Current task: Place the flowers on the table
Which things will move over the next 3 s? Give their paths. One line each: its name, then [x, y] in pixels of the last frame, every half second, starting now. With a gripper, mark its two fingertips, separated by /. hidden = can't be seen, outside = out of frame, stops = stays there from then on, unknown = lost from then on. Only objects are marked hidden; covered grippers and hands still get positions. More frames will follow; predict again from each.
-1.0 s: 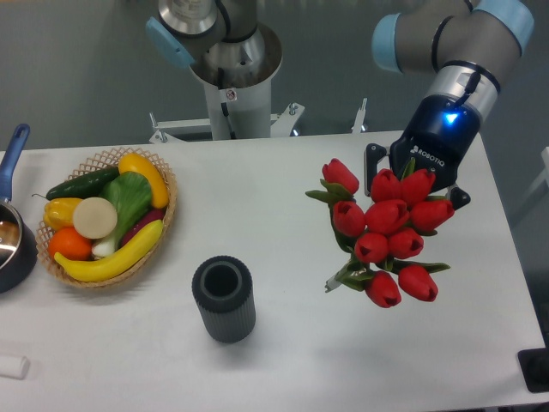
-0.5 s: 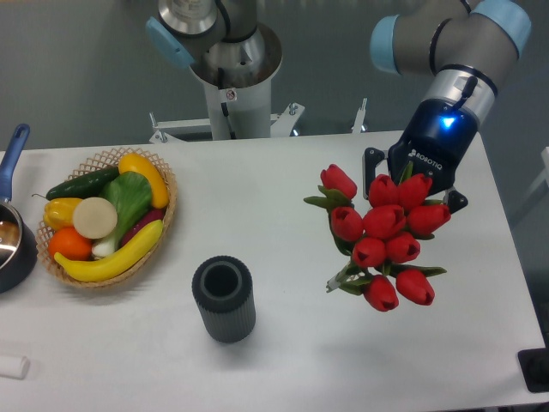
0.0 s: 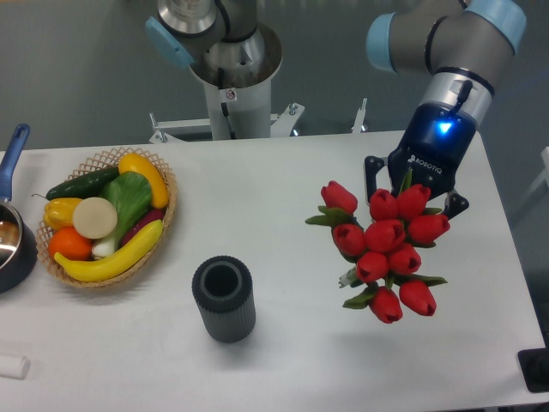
red tulip bouquet: [383, 250] [388, 262] [374, 278] [369, 282] [371, 280] [365, 282] [349, 284]
black two-finger gripper: [392, 236]/[406, 239] [398, 242]/[412, 245] [390, 249]/[404, 251] [391, 246]/[404, 250] [390, 246]/[402, 251] [380, 254]/[391, 261] [361, 252]/[401, 276]

